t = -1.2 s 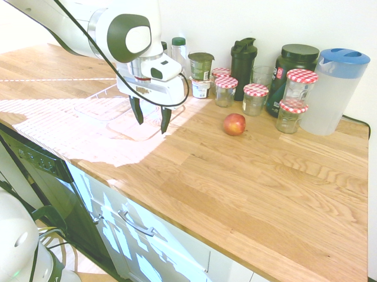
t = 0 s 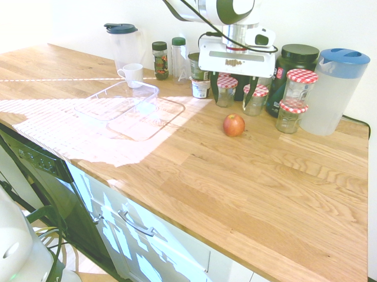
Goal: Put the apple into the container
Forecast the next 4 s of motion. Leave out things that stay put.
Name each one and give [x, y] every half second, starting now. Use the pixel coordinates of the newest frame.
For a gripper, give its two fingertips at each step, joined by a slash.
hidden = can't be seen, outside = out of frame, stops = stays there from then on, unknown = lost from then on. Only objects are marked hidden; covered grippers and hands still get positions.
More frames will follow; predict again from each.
red apple: [234, 125] [234, 125] [233, 125] [231, 125] [227, 124] [207, 94] [181, 87] [154, 95] [127, 103]
robot gripper: [216, 104]/[244, 108] [219, 116]/[247, 120] [217, 123]/[245, 127] [216, 126]/[242, 130] [215, 127]/[237, 130] [197, 97]/[218, 101] [171, 89]/[192, 92] [145, 97]/[166, 100] [118, 105]/[140, 108]

